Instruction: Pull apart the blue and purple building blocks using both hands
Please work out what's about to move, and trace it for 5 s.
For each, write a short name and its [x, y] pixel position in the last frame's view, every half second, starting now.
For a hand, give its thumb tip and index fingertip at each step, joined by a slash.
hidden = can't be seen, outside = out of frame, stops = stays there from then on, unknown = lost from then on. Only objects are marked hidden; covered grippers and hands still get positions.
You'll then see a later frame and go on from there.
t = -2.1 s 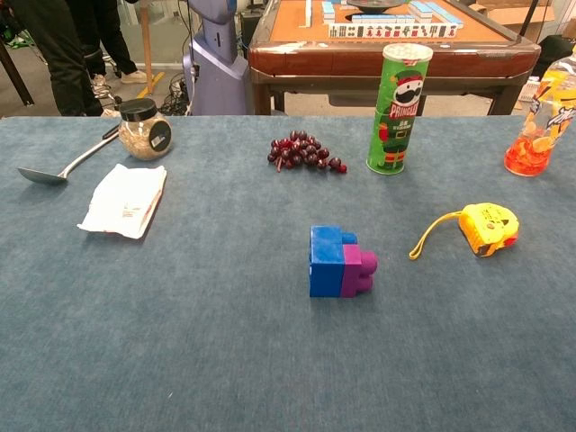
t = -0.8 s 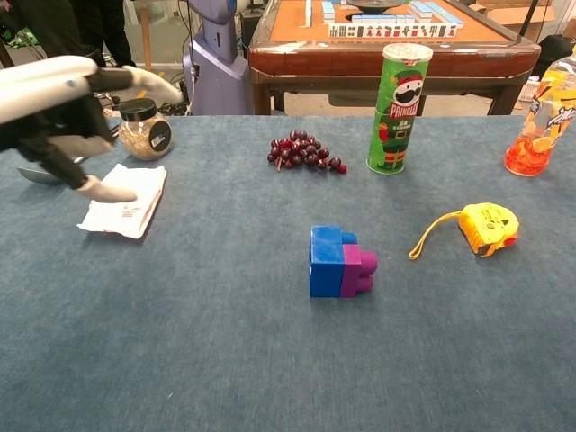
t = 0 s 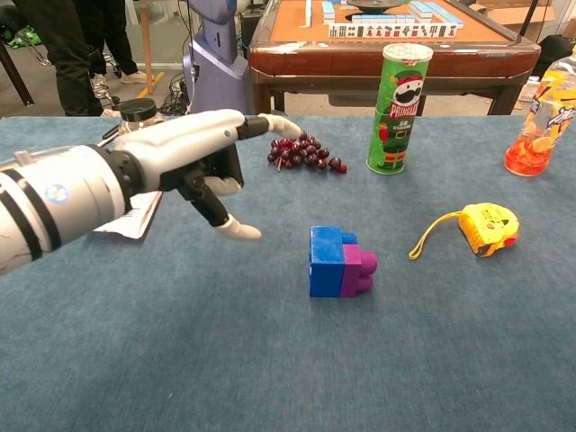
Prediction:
left robot hand: [259, 235]/[298, 135] [292, 255]/[333, 156] [320, 272]/[363, 173] [324, 273]/[363, 180] [320, 273]/[355, 183] [304, 269]/[339, 183] [314, 270]/[344, 188] [323, 264]/[350, 184] [320, 266]/[349, 199] [319, 271]/[346, 213] [318, 275]/[340, 223]

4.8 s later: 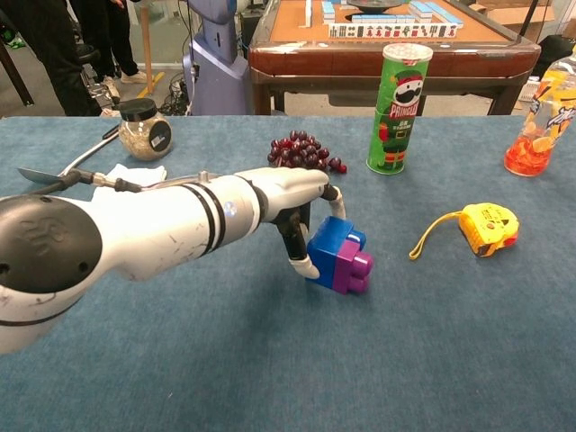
blue building block: [333, 252] [332, 257] [327, 256] [308, 239] [277, 211] [255, 181] [262, 155] [275, 147] [282, 142] [287, 143] [294, 145]
purple building block: [352, 267] [353, 274] [348, 272] [331, 251] [302, 219] [283, 184] [291, 159] [303, 150] [310, 144] [316, 145] [325, 147]
left robot hand: [317, 275]/[341, 220] [320, 274]/[337, 226] [316, 273]/[331, 223] [298, 256]/[309, 206] [269, 227]/[274, 178] [249, 195]/[249, 148] [256, 170]/[253, 121] [268, 162]/[264, 113] [275, 155]/[270, 107] [281, 156]/[274, 107] [289, 159]/[283, 108]
right robot hand: outside outside outside outside outside [500, 162]/[472, 105] [444, 143]/[426, 99] [391, 133]/[382, 99] [368, 141]/[361, 110] [355, 144]/[349, 114] [346, 148]/[341, 116]

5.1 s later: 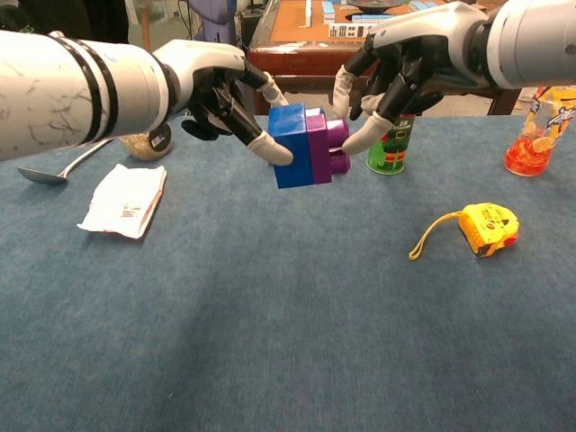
blue building block: [296, 145] [298, 143] [298, 141] [300, 142] [297, 145] [288, 156] [269, 177] [235, 215] [219, 213] [208, 203] [203, 199]
purple building block: [327, 148] [330, 145] [328, 143] [330, 145] [333, 151] [348, 156] [376, 163] [391, 209] [378, 203] [381, 201] [382, 200]
left robot hand: [291, 159]/[285, 108] [294, 156]/[289, 106] [293, 156]/[287, 104] [296, 158]/[289, 105] [292, 160]/[288, 108] [283, 171]/[279, 120] [263, 193]/[260, 142] [227, 232]/[231, 183] [213, 242]/[225, 159] [131, 187]/[138, 96] [68, 156]/[73, 58]
right robot hand: [345, 149]/[340, 117] [337, 150]/[334, 117] [333, 149]/[333, 116] [334, 148]/[336, 118] [336, 153]/[339, 125] [352, 158]/[354, 129] [380, 165]/[381, 136] [396, 212]/[391, 186] [406, 212]/[369, 136] [502, 167]/[469, 70] [558, 152]/[523, 43]

